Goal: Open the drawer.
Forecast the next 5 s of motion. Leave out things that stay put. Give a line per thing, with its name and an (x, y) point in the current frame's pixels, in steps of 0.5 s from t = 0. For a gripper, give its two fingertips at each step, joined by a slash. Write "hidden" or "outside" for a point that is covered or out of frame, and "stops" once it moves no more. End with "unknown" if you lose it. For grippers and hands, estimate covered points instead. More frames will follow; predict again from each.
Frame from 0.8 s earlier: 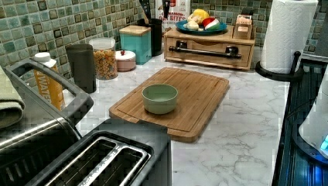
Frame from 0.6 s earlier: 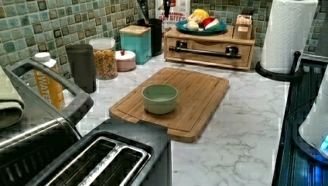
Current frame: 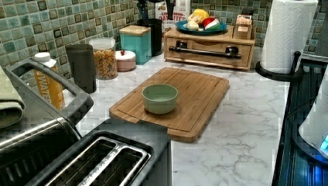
black robot gripper: (147, 24)/(171, 20) (162, 30)/(178, 26) (179, 34)/(190, 27) (187, 39)/(195, 30) (194, 43)/(201, 32) (195, 48)/(201, 36) (191, 53)/(197, 41) (192, 60)/(198, 48) (195, 72)/(201, 58) (193, 74)/(199, 60) (190, 77)/(196, 63)

